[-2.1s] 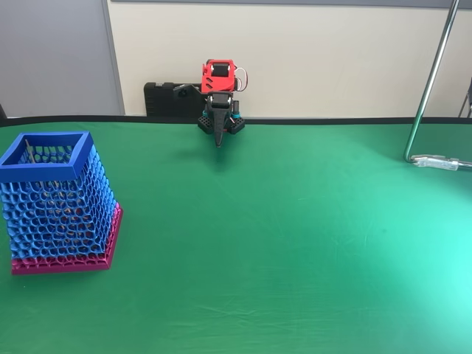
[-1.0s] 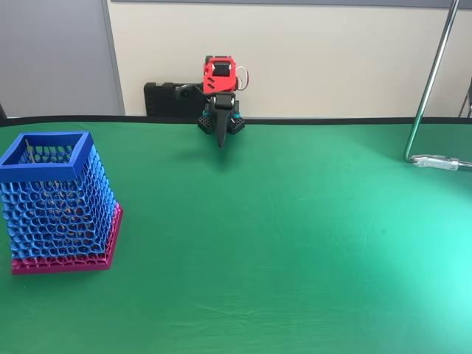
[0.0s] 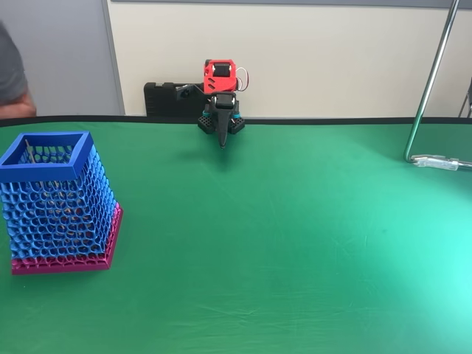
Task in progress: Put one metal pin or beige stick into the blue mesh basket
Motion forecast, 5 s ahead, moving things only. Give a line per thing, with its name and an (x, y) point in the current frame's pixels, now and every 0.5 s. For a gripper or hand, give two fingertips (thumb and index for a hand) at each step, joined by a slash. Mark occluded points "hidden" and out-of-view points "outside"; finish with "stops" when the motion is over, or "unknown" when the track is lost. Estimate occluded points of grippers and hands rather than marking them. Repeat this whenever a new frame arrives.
blue mesh basket with magenta base: (60, 204) (64, 183) (86, 144) (117, 102) (133, 80) (84, 143) (34, 206) stops
beige wick with metal tab: hidden hidden hidden hidden (207, 140) (212, 149) (216, 159) stops
beige wick with metal tab: hidden hidden hidden hidden (194, 148) (206, 150) (219, 152) stops
human hand: outside (18, 176)/(43, 117) (37, 137)/(59, 113) (67, 72)/(86, 108) (91, 21)/(108, 104) outside outside outside outside outside outside

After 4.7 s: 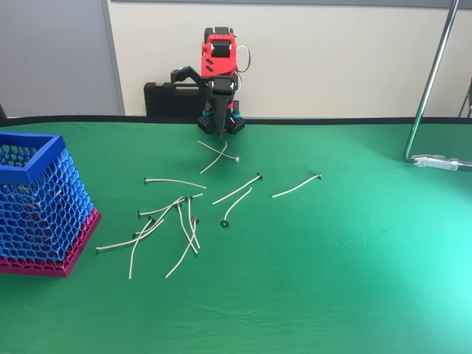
beige wick with metal tab: (191, 222) (191, 222) (191, 222) (191, 222) (191, 222) (191, 222) (191, 222) (191, 222) (187, 208) (183, 180) (164, 136)
beige wick with metal tab: (184, 229) (184, 229) (184, 229) (184, 229) (184, 229) (184, 229) (184, 229) (184, 229) (153, 213) (141, 215) (139, 219)
beige wick with metal tab: (186, 250) (186, 250) (186, 250) (186, 250) (186, 250) (186, 250) (186, 250) (186, 250) (160, 228) (151, 227) (149, 231)
gripper: (220, 138)/(220, 138) (209, 148)/(209, 148) (198, 165)/(198, 165) (188, 174)/(189, 174) (190, 184)/(191, 188) (191, 193)/(192, 197) (186, 195)/(186, 198) (186, 197)/(187, 200) (186, 198)/(186, 198) (184, 189)/(184, 189) (166, 133)/(166, 133)

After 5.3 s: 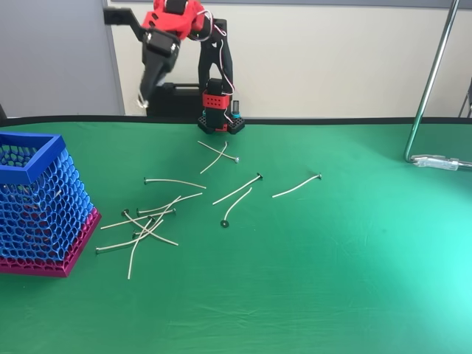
beige wick with metal tab: (142, 101) (83, 75) (47, 67) (29, 71) (29, 92) (56, 180) (98, 266) (106, 283) stops
gripper: (137, 102)/(137, 102) (86, 95)/(86, 95) (48, 98)/(48, 98) (27, 108)/(27, 108) (14, 108)/(14, 108) (8, 107)/(7, 95) (12, 106)/(12, 106) (58, 70)/(58, 70) (170, 82)/(170, 82) (212, 113)/(212, 113) (219, 142)/(219, 142)

